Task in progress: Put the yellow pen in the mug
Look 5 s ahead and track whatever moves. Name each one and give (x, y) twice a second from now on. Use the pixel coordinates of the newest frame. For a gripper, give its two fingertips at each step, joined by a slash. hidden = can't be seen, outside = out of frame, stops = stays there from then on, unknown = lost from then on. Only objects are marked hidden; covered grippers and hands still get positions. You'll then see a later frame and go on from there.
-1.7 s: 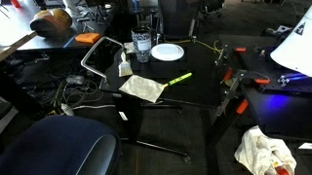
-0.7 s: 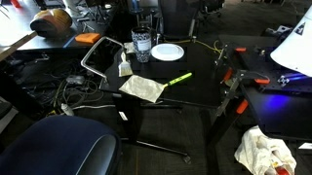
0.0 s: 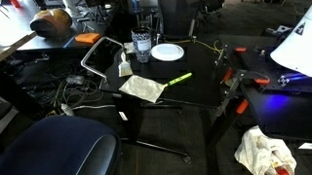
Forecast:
gripper: outside/(210, 0) (185, 27)/(204, 35) (178, 49)/(196, 61) (168, 55)/(184, 67) (168, 56)/(183, 68) (169, 63)/(184, 74) (168, 70)/(182, 82) (168, 73)/(182, 85) (170, 78)/(179, 86) (172, 82)/(175, 85) (167, 76)/(170, 79)

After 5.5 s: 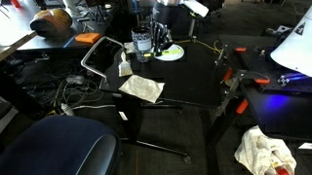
yellow highlighter pen: (162, 53) (152, 28) (141, 3) (143, 2) (148, 0) (150, 0) (148, 0) (146, 0) (138, 0) (141, 0) hidden
gripper: (155, 52)/(157, 55) (146, 25)/(147, 28) outside/(129, 1) outside outside outside outside outside outside outside outside

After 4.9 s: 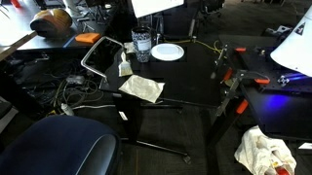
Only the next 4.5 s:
gripper: outside outside outside outside (137, 5)/(133, 5) (139, 15)/(135, 16) (141, 16)/(133, 19) (145, 6)/(125, 10) outside outside

